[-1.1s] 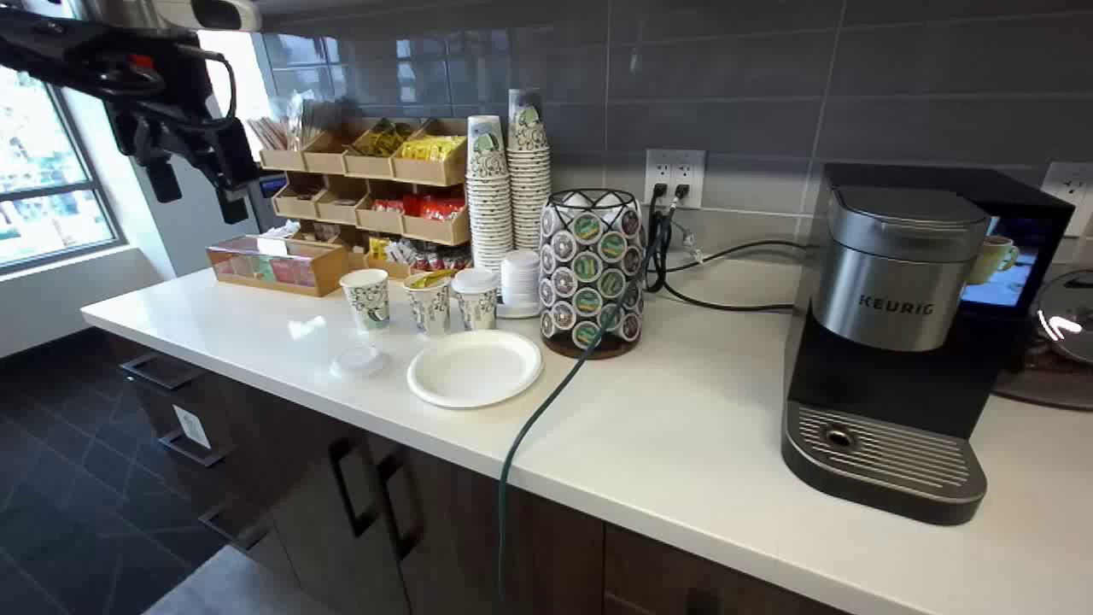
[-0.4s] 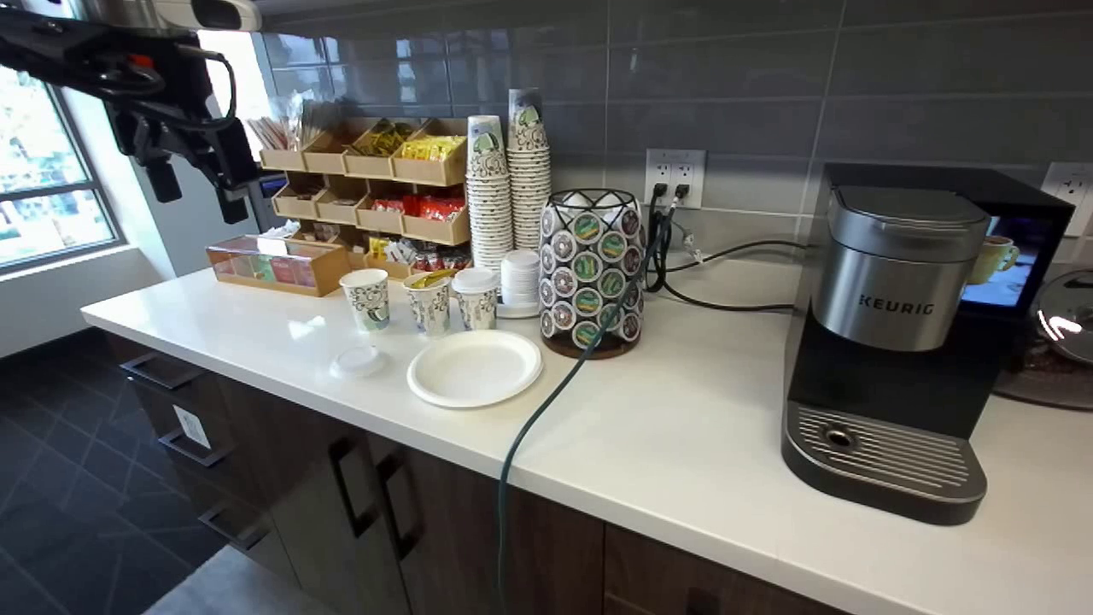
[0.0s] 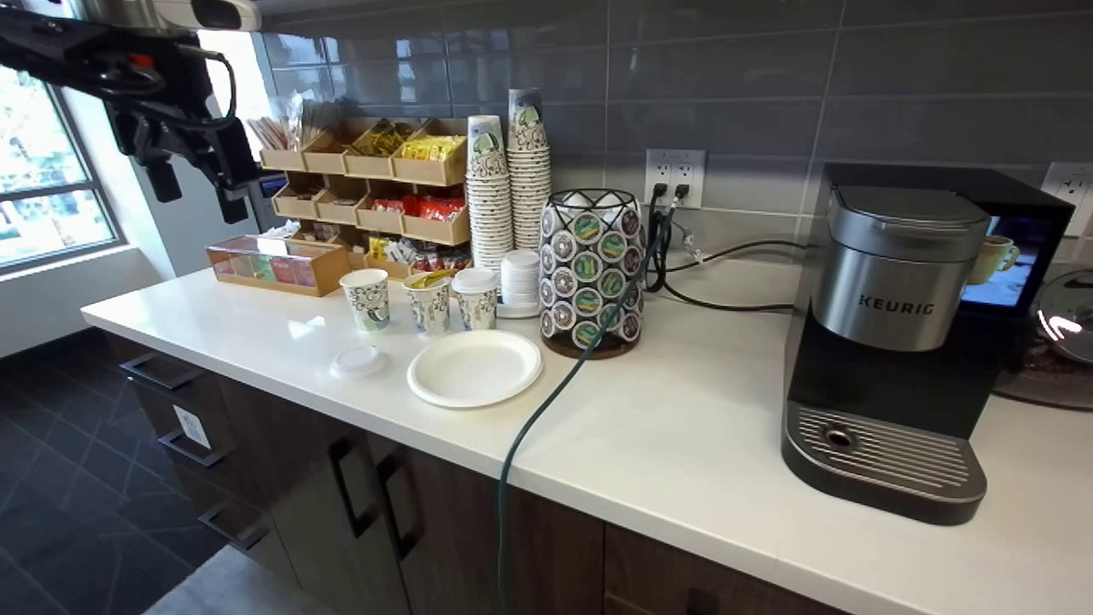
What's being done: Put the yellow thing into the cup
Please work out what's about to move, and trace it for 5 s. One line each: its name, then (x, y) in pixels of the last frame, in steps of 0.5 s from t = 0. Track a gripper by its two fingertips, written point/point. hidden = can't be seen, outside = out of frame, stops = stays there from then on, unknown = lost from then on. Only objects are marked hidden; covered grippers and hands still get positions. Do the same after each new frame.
gripper: (238, 221)/(176, 203) (284, 227)/(233, 211) (367, 245)/(331, 235) (423, 245)/(398, 238) (432, 248)/(411, 241) (436, 249)/(416, 243) (448, 264)/(429, 261) (453, 260)/(438, 260) (459, 266)/(447, 267) stops

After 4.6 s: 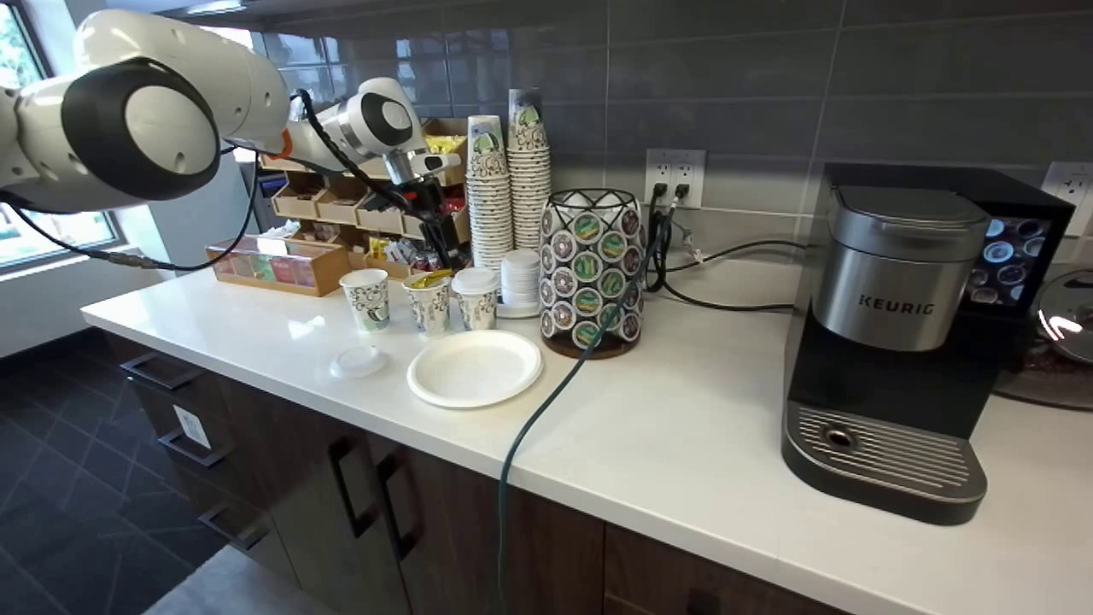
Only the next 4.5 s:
gripper: (459, 268)/(451, 268) (459, 269)/(451, 270) (458, 274)/(454, 274) (456, 269)/(456, 269) (450, 251)/(450, 251) (446, 247)/(446, 247) (446, 258)/(448, 258) (428, 232)/(427, 228) (420, 213)/(404, 203) (413, 212)/(378, 199)

